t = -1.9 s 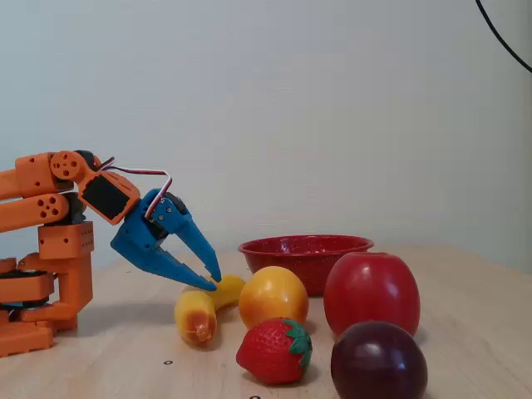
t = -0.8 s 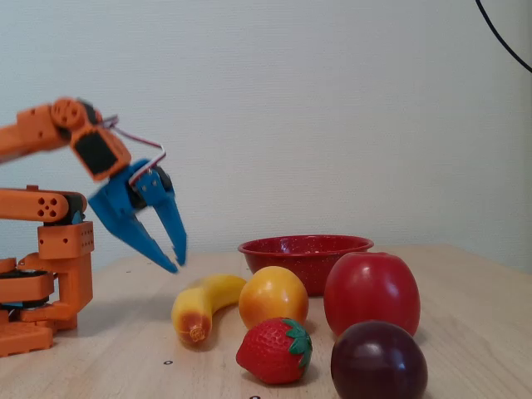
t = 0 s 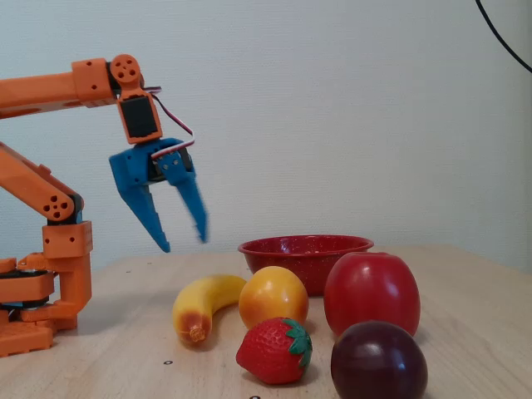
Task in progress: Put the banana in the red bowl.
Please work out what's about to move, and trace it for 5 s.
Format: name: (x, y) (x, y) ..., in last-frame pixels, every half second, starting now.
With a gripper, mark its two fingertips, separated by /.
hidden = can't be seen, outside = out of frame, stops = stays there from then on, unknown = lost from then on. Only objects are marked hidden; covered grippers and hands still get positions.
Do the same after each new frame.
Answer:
yellow banana: (206, 302) (206, 302) (206, 302) (206, 302) (206, 302) (206, 302) (206, 302) (206, 302) (221, 302) (219, 302) (208, 302)
round yellow-orange fruit: (274, 301) (274, 301) (274, 301) (274, 301) (274, 301) (273, 301) (273, 302) (273, 303) (276, 303) (283, 303) (289, 303)
blue robot gripper: (167, 251)/(204, 241) (150, 282)/(244, 250) (144, 299)/(260, 262) (141, 313)/(273, 271) (140, 321)/(279, 276) (140, 327)/(283, 282) (141, 327)/(276, 292) (144, 326)/(257, 309) (187, 322)/(265, 303) (189, 318)/(247, 315) (180, 313)/(221, 325)

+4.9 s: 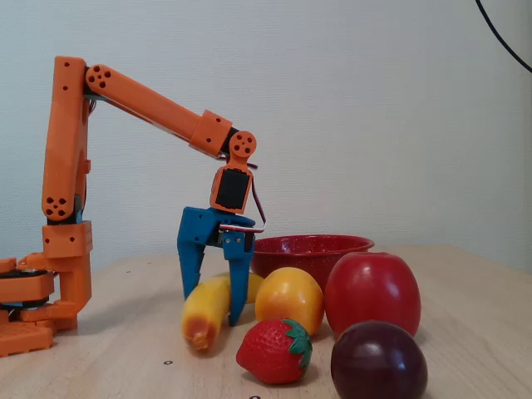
yellow banana: (217, 302) (171, 302) (153, 286) (185, 249) (226, 234) (267, 226) (308, 218) (331, 233) (336, 236) stops
blue robot gripper: (190, 314)/(232, 324) (138, 310)/(175, 329) (120, 290)/(154, 313) (155, 259)/(193, 272) (197, 248)/(234, 251) (240, 243)/(271, 237) (282, 238)/(308, 223) (284, 244)/(299, 231) (268, 259)/(279, 247) (247, 275)/(255, 265) (226, 292)/(231, 283)

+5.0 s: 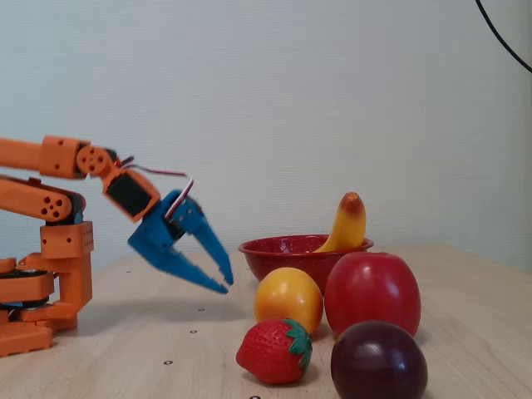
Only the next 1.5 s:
blue robot gripper: (226, 292)/(231, 283) (220, 289)/(224, 280) (216, 287)/(220, 279) (215, 288)/(219, 280)

